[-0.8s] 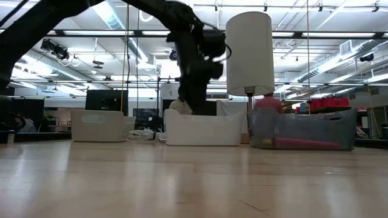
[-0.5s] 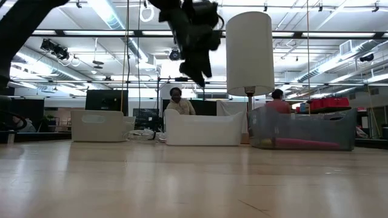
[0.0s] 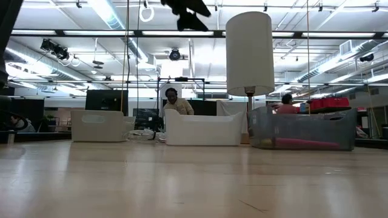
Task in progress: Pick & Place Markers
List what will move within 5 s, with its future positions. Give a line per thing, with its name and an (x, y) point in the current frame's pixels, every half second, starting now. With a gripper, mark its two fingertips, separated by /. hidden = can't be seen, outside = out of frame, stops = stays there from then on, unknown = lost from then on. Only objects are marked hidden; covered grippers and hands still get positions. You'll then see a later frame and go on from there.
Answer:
robot's left gripper: (207, 32)/(210, 17) (172, 47)/(172, 32) (145, 60)/(148, 45) (123, 63)/(124, 46) (113, 58)/(111, 41) (106, 49)/(105, 35) (105, 50)/(105, 38) (108, 71)/(110, 61) (109, 74)/(109, 63) (109, 76)/(109, 66) (110, 92)/(111, 81)
robot's right gripper: outside outside outside (285, 11)/(279, 26) (288, 16)/(282, 30) (293, 7)/(288, 20) (295, 6)/(291, 17) (295, 7)/(289, 19) (299, 28)/(295, 37) (295, 59)/(294, 67) (293, 65)/(293, 73)

